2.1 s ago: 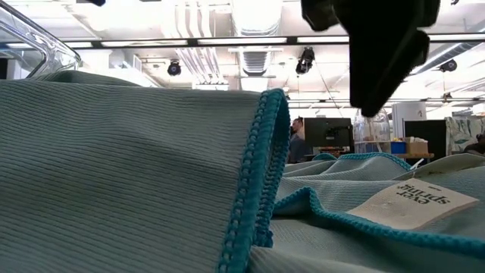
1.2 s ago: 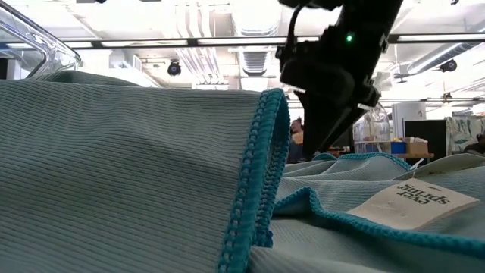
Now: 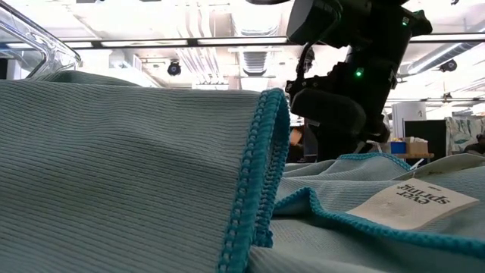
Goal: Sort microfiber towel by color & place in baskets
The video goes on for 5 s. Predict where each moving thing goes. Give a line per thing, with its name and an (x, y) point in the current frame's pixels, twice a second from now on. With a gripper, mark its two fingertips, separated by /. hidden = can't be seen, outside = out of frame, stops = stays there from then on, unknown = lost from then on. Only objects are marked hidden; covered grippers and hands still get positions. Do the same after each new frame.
light blue towel: (303, 174) (272, 142) (237, 108) (197, 68) (179, 50) (171, 34) (168, 18) (166, 18) (159, 30) (131, 30) (88, 20)
robot's left gripper: (112, 1)/outside (112, 1)/outside (112, 0)/outside outside outside outside outside outside outside outside outside
robot's right gripper: (321, 191)/(329, 189) (297, 163)/(297, 163) (211, 35)/(212, 35) outside outside outside outside outside outside outside outside

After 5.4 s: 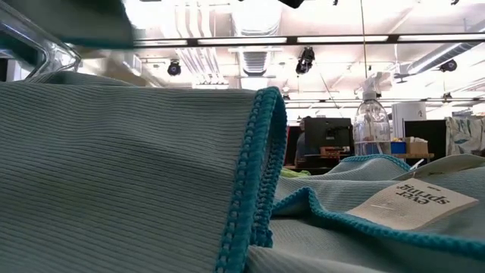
light blue towel: (53, 11) (16, 22) hidden hidden (2, 42) (2, 46) (4, 52) (5, 58) stops
robot's left gripper: outside outside outside outside outside outside outside outside outside outside (77, 31)/(56, 28)
robot's right gripper: outside outside outside outside outside/(246, 3) outside/(247, 5) outside/(245, 8) outside/(245, 8) outside/(246, 9) (256, 22)/(262, 31) (264, 58)/(269, 62)

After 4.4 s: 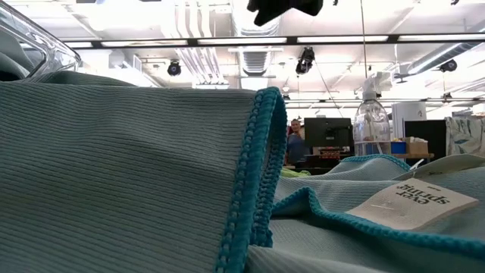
robot's left gripper: outside (66, 29)/(40, 25) (119, 30)/(120, 31) (117, 50)/(122, 54) (132, 83)/(135, 83) (121, 123)/(122, 125) (134, 139)/(134, 142) (133, 161)/(134, 162) (124, 177)/(124, 179) (130, 159)/(130, 159) (142, 117)/(142, 117)
robot's right gripper: (252, 12)/(258, 24) (265, 53)/(271, 58) (262, 69)/(268, 71) (262, 70)/(268, 72) (263, 70)/(268, 72) (268, 79)/(272, 80) (284, 104)/(286, 103) (283, 104)/(286, 103) (283, 104)/(285, 103) (282, 107)/(284, 106) (284, 112)/(286, 111)

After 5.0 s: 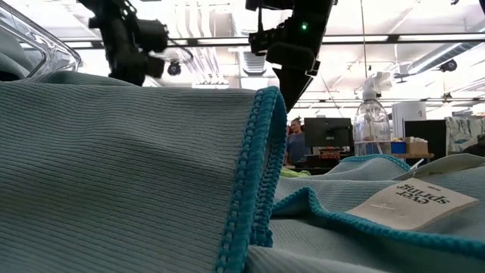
green towel: hidden (142, 93) (114, 52) (85, 22) (57, 36) (43, 50) (39, 63) (35, 77) (34, 83) stops
robot's left gripper: (142, 117)/(142, 117) (151, 53)/(151, 53) outside outside outside (41, 37)/(41, 37) (58, 41)/(53, 33) (78, 30)/(64, 9) (122, 44)/(117, 29) (160, 74)/(160, 65) (188, 90)/(190, 84)

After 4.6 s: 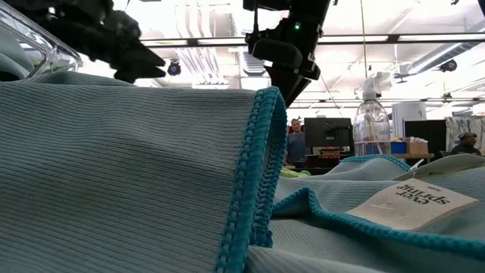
light blue towel: (6, 61) (6, 61) (6, 61) (6, 60) (7, 60) (8, 58) (9, 55) (17, 49) (17, 47) (17, 47) (9, 58)
green towel: (34, 83) (34, 83) (34, 83) (34, 83) (34, 83) hidden hidden (57, 85) hidden hidden (47, 82)
light blue towel with teal stitching: (131, 178) (131, 178) (131, 178) (131, 178) (131, 178) (131, 178) (133, 178) (142, 183) (142, 183) (142, 183) (136, 181)
clear plastic basket: (30, 76) (30, 76) (30, 76) (31, 76) (32, 76) (33, 75) (36, 74) (47, 70) (48, 70) (48, 70) (36, 77)
robot's left gripper: (168, 75)/(168, 67) (189, 97)/(192, 92) (202, 113)/(207, 110) (222, 134)/(227, 133) (218, 148)/(224, 148) (227, 140)/(232, 139) (228, 146)/(233, 146) (232, 151)/(236, 150) (235, 143)/(239, 142) (255, 136)/(259, 133) (236, 162)/(240, 163)
robot's right gripper: (276, 111)/(280, 111) (277, 112)/(281, 112) (278, 113)/(281, 112) (284, 115)/(286, 114) (292, 121)/(294, 119) (298, 128)/(300, 126) (299, 128)/(299, 126) (302, 128)/(303, 126) (302, 128)/(303, 126) (303, 129)/(303, 126) (308, 129)/(308, 126)

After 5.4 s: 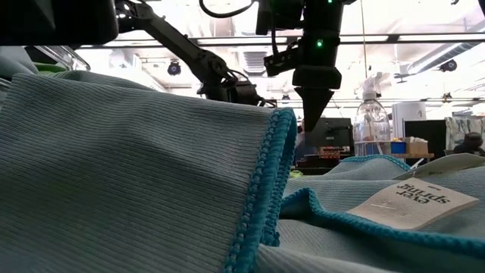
green towel: (274, 175) (273, 175) (273, 175) (273, 175) (272, 175) (272, 175) (271, 175) hidden hidden (223, 119) (192, 78)
robot's left gripper: (233, 167)/(237, 168) (233, 168)/(233, 168) (236, 147)/(236, 147) (251, 137)/(252, 137) (249, 142)/(254, 142) (242, 158)/(249, 159) (241, 164)/(246, 165) (237, 166)/(238, 167) (237, 139)/(237, 139) (231, 80)/(231, 80) (208, 37)/(208, 37)

